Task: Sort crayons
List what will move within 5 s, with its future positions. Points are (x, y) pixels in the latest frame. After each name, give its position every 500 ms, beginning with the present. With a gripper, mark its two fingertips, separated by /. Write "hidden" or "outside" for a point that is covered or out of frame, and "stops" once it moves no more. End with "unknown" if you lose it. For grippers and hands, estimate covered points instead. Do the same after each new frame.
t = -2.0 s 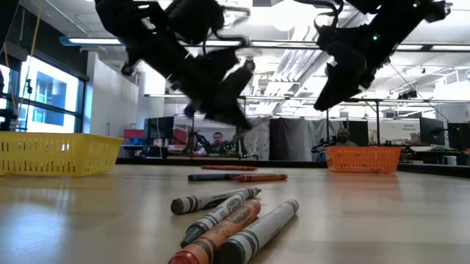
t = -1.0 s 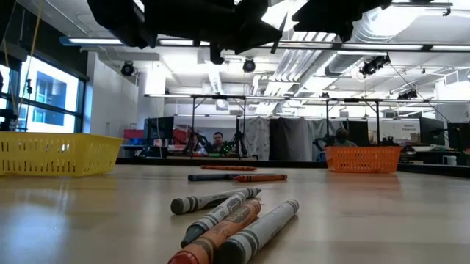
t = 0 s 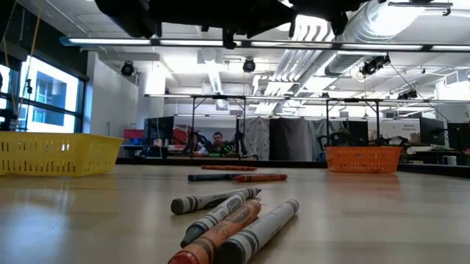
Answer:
dark blue crayon: (294, 15) (315, 53) (336, 91) hidden hidden hidden hidden hidden hidden hidden hidden
dark blue crayon: (215, 177) (215, 177) (215, 177) (215, 177) (215, 177) (215, 177) (215, 177) (215, 177) (214, 177) (212, 177) (212, 168)
robot's left gripper: (294, 14)/(294, 14) (296, 13)/(297, 12) (292, 21)/(301, 11) (295, 20)/(304, 9) (292, 21)/(302, 11) (273, 86)/(283, 83) (241, 142)/(249, 138) (208, 160)/(214, 162) (204, 175)/(210, 178) (200, 193)/(202, 194) (204, 173)/(204, 173)
robot's right gripper: (289, 2)/(290, 10) (289, 5)/(289, 6) (324, 73)/(324, 73) (345, 134)/(345, 134) (349, 146)/(353, 145) (331, 97)/(335, 102) (346, 34)/(344, 47) (352, 39)/(350, 50) stops

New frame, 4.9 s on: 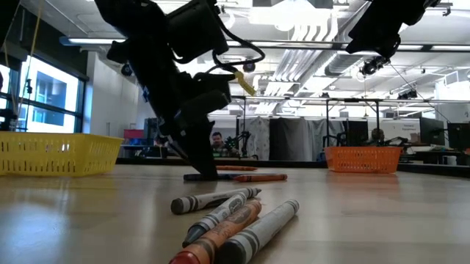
dark blue crayon: (211, 177) (218, 128) hidden hidden hidden hidden hidden hidden hidden hidden hidden
robot's left gripper: (206, 181)/(206, 181) (219, 129)/(219, 129) (217, 50)/(217, 50) (16, 15)/(16, 15) outside outside outside outside outside (183, 65)/(186, 61) (244, 130)/(248, 129)
robot's right gripper: (350, 40)/(348, 51) (342, 48)/(341, 57) (321, 51)/(320, 62) (321, 51)/(319, 60) (313, 59)/(313, 67) (313, 62)/(312, 69) (313, 61)/(312, 69) (313, 61)/(313, 69) (313, 60)/(313, 69) (313, 61)/(313, 69) (319, 72)/(318, 79)

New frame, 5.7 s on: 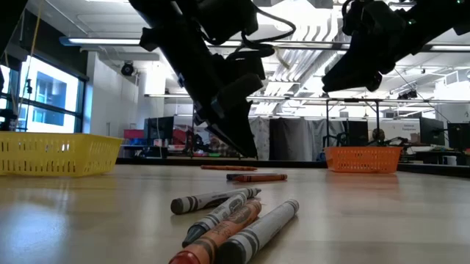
dark gray crayon: (252, 177) (252, 177) (252, 177) (252, 177) (253, 177) (247, 174) (218, 103) hidden hidden hidden hidden
robot's left gripper: (249, 155)/(253, 155) (247, 163)/(250, 163) (244, 178)/(248, 179) (244, 181)/(248, 182) (243, 184)/(244, 184) (241, 173)/(241, 173) (237, 111)/(237, 111) (86, 2)/(86, 2) outside outside outside

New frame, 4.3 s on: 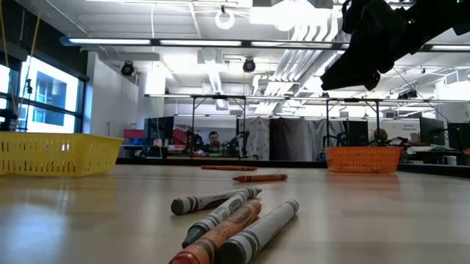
robot's left gripper: outside outside outside outside (182, 79)/(187, 73) (249, 120)/(254, 119) (258, 156)/(262, 158) (259, 158)/(262, 160) (258, 158)/(261, 159) (257, 181)/(261, 182) (257, 191)/(260, 191)

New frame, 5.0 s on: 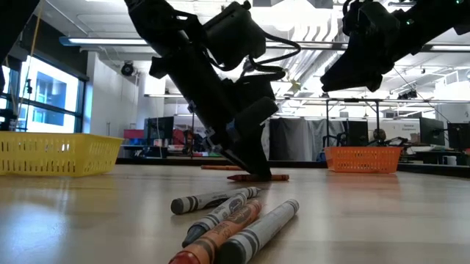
red-orange crayon: (258, 178) (255, 178) (198, 129) (93, 102) (38, 118) (31, 134) hidden hidden hidden hidden hidden
robot's left gripper: (257, 191)/(260, 191) (257, 183)/(257, 183) (201, 130)/(201, 130) (94, 97)/(94, 97) (47, 128)/(47, 128) (50, 140)/(50, 141) (49, 139)/(51, 141) (65, 131)/(67, 133) (183, 80)/(185, 81) (209, 127)/(211, 128) (207, 155)/(207, 157)
robot's right gripper: (321, 83)/(322, 89) (322, 86)/(324, 92) (324, 88)/(325, 94) (327, 98)/(329, 103) (324, 106)/(326, 111) stops

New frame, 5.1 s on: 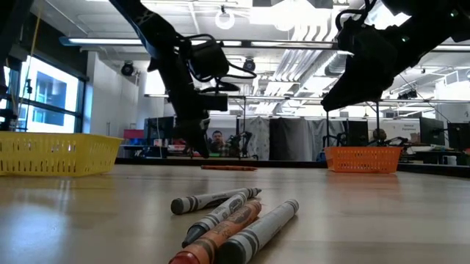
orange crayon: (220, 167) (220, 167) (220, 167) (220, 167) (220, 167) (220, 167) (217, 167) (203, 148) (175, 92) (119, 96) (72, 106)
robot's left gripper: (208, 154)/(207, 157) (216, 150)/(216, 152) (215, 154)/(216, 154) (203, 164)/(204, 165) (204, 162)/(204, 163) (205, 170)/(204, 172) (200, 173)/(200, 173) (197, 151)/(197, 151) (161, 75)/(161, 75) (73, 53)/(73, 53) (39, 104)/(39, 104)

